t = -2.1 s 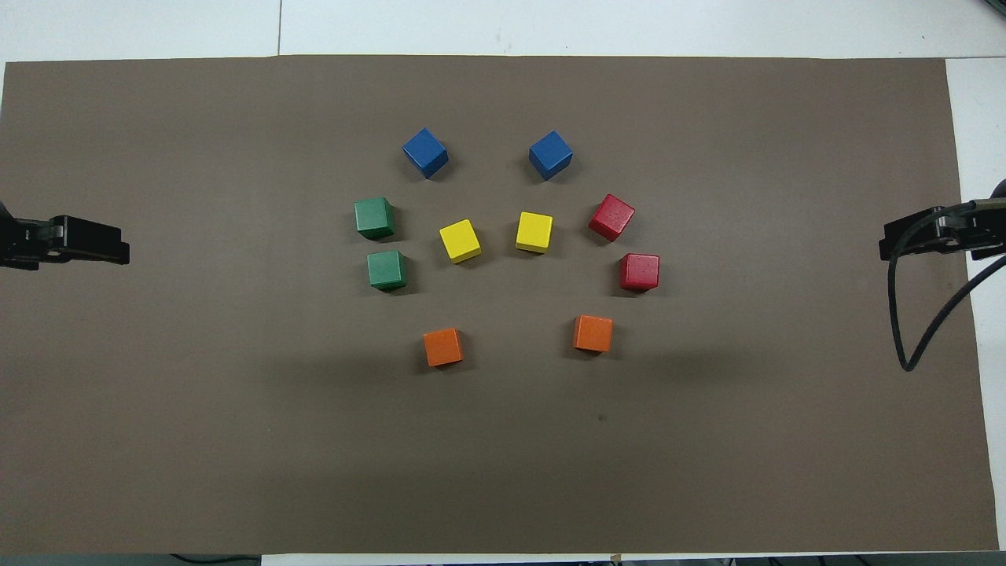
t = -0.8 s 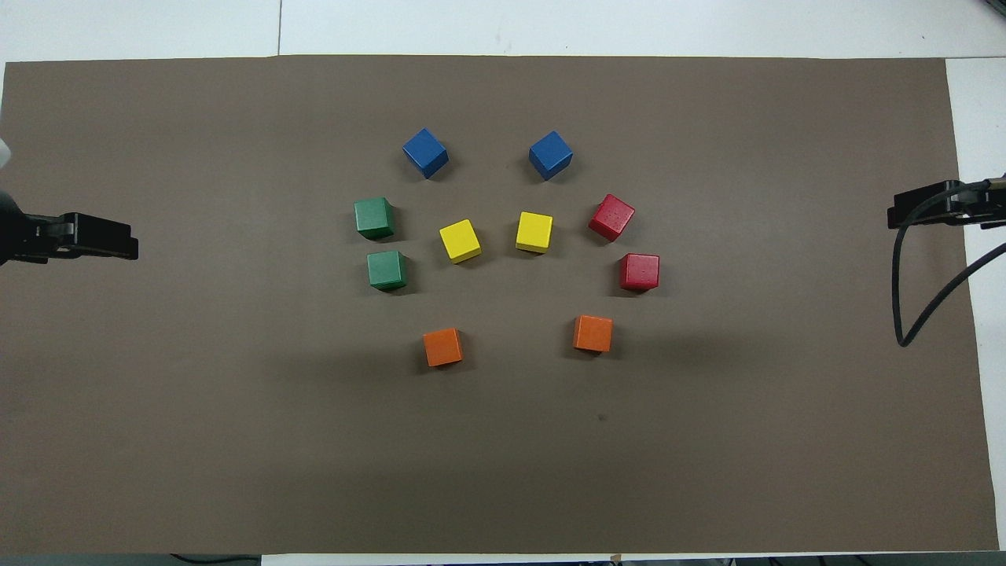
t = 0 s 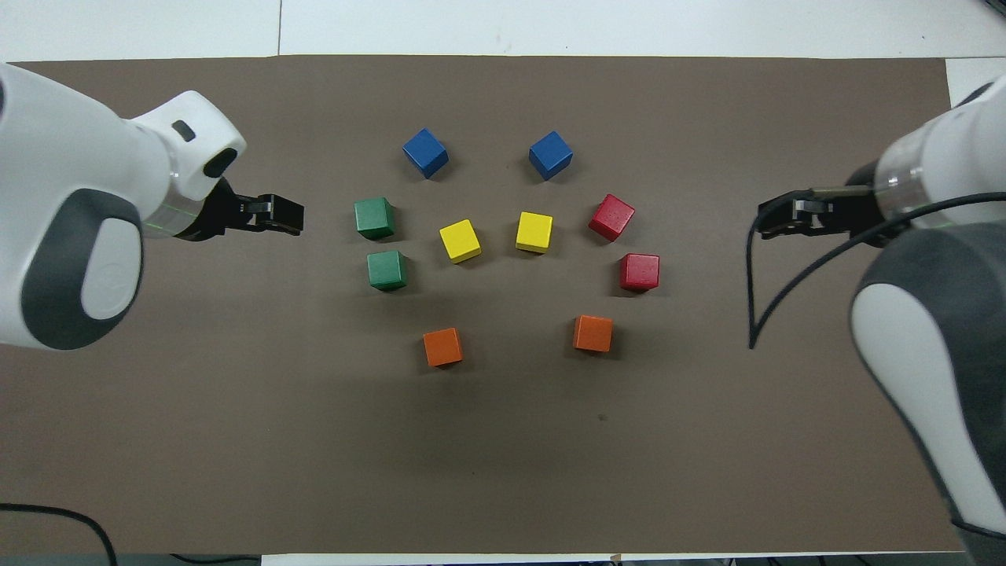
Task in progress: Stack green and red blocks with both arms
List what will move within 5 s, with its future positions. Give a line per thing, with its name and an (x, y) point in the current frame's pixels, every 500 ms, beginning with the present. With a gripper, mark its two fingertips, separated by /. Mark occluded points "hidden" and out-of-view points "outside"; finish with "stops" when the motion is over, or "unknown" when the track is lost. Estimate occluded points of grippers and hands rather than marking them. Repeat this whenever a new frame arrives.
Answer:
green block: (387, 270) (387, 270) (387, 270) (387, 270) (387, 270) (387, 270) (348, 260) (254, 243) (151, 258) (125, 290) (144, 312)
red block: (638, 272) (638, 272) (638, 272) (638, 272) (638, 272) (638, 272) (639, 271) (667, 261) (780, 228) (812, 239) (804, 246)
robot's left gripper: (290, 224)/(220, 224) (375, 240)/(316, 242) (399, 256)/(342, 261) (407, 261)/(352, 266) (413, 261)/(360, 267) (405, 265)/(374, 268) (388, 254)/(357, 258) (276, 235)/(241, 241) (169, 255)/(133, 257) (151, 289)/(118, 288) (165, 309)/(134, 309)
robot's right gripper: (850, 233)/(769, 229) (720, 228)/(651, 222) (705, 247)/(641, 241) (693, 262)/(632, 258) (685, 273)/(626, 269) (678, 271)/(622, 267) (668, 269)/(614, 265) (666, 263)/(634, 260) (813, 221)/(778, 224) (822, 233)/(789, 237) (819, 241)/(786, 244)

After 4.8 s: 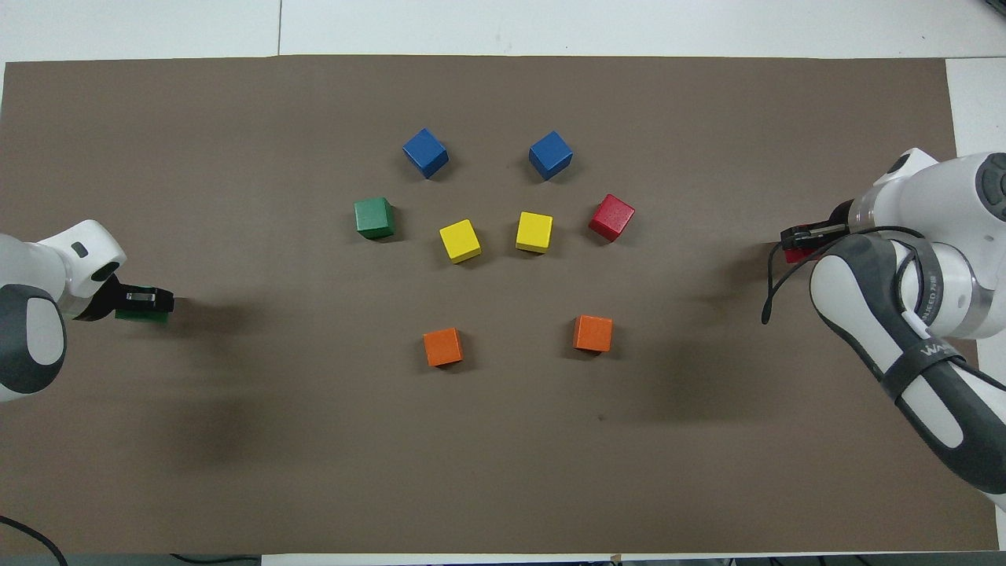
robot's left gripper: (166, 303)/(134, 302) (166, 316)/(135, 317) (170, 319)/(139, 320) (175, 316)/(132, 318) (158, 284)/(99, 284) (233, 209)/(171, 210) (347, 191)/(286, 193) (393, 200)/(337, 202) (407, 216)/(354, 220) (404, 224)/(359, 228) (391, 221)/(361, 224)
robot's right gripper: (820, 238)/(787, 241) (815, 239)/(783, 242) (812, 242)/(780, 246) (827, 241)/(773, 246) (876, 214)/(813, 219) (783, 183)/(714, 180) (689, 196)/(628, 177) (660, 197)/(605, 171) (651, 191)/(599, 164) (645, 207)/(596, 182) (642, 215)/(593, 191)

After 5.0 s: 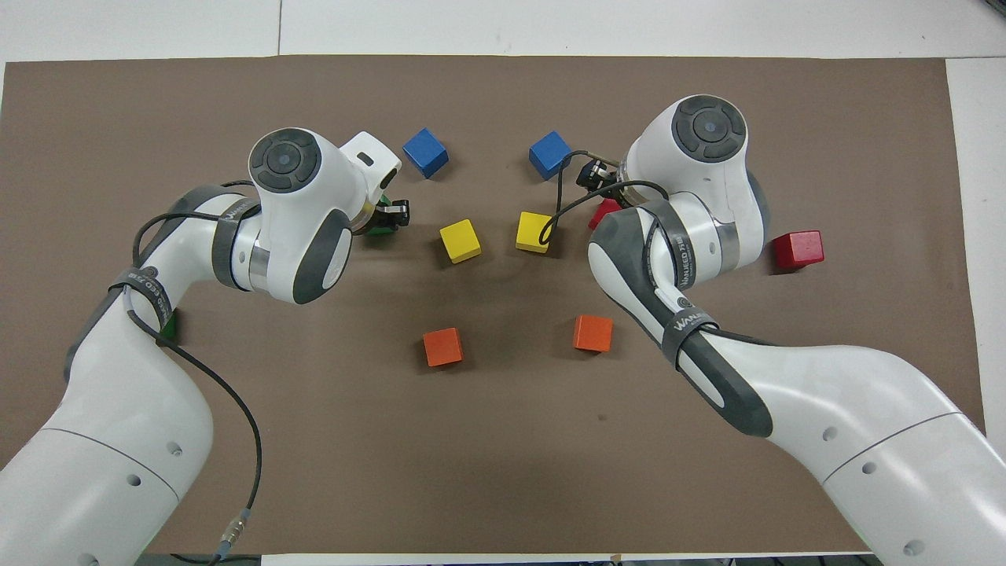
green block: (374, 215) (288, 197) (174, 213) (108, 257) (111, 290) (120, 305) (125, 314) stops
red block: (611, 217) (611, 217) (610, 217) (630, 210) (715, 206) (818, 220) (833, 227) (827, 234) (822, 238) stops
robot's left gripper: (392, 221)/(361, 224) (319, 195)/(284, 202) (196, 216)/(158, 221) (117, 266)/(80, 268) (136, 299)/(101, 302) (145, 312)/(111, 315) (150, 319)/(116, 322) (150, 323)/(117, 326) (152, 326)/(116, 328) (153, 326)/(95, 328) (101, 286)/(35, 288)
robot's right gripper: (642, 215)/(593, 191) (635, 222)/(587, 198) (630, 224)/(590, 204) (633, 221)/(603, 209) (742, 204)/(704, 200) (845, 213)/(807, 216) (849, 221)/(813, 223) (841, 227)/(807, 229) (837, 237)/(803, 239) stops

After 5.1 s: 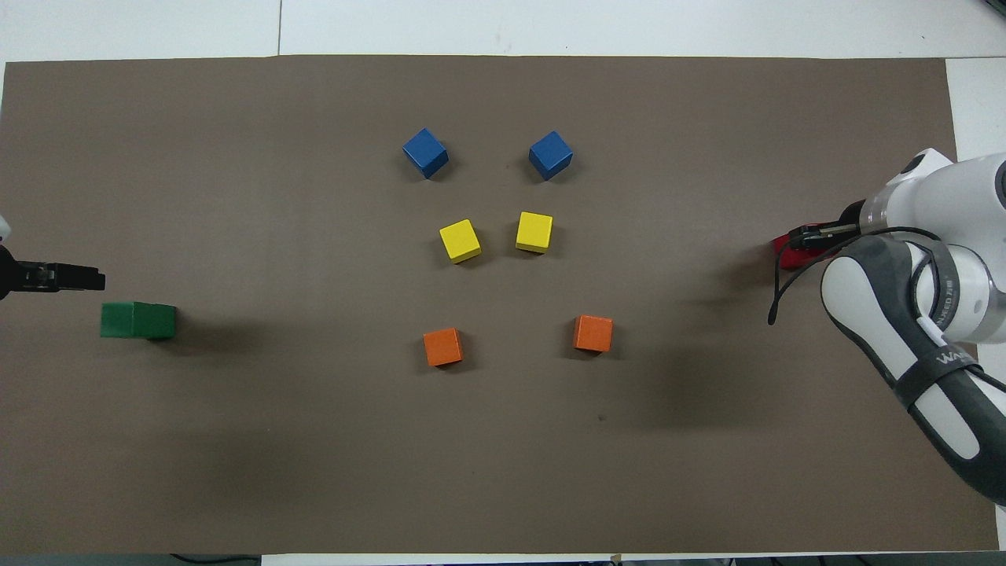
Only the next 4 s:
robot's left gripper: (95, 280)/(28, 281) (79, 240)/(4, 243) (82, 233)/(5, 238) (88, 251)/(7, 256) (103, 245)/(17, 247) (108, 241)/(24, 245) stops
robot's right gripper: (828, 239)/(795, 241) (828, 238)/(795, 241) (828, 238)/(795, 241) (832, 238)/(792, 241) (844, 238)/(786, 242) (860, 228)/(800, 233) (894, 229)/(822, 237) (935, 259)/(856, 267) (963, 253)/(879, 261)

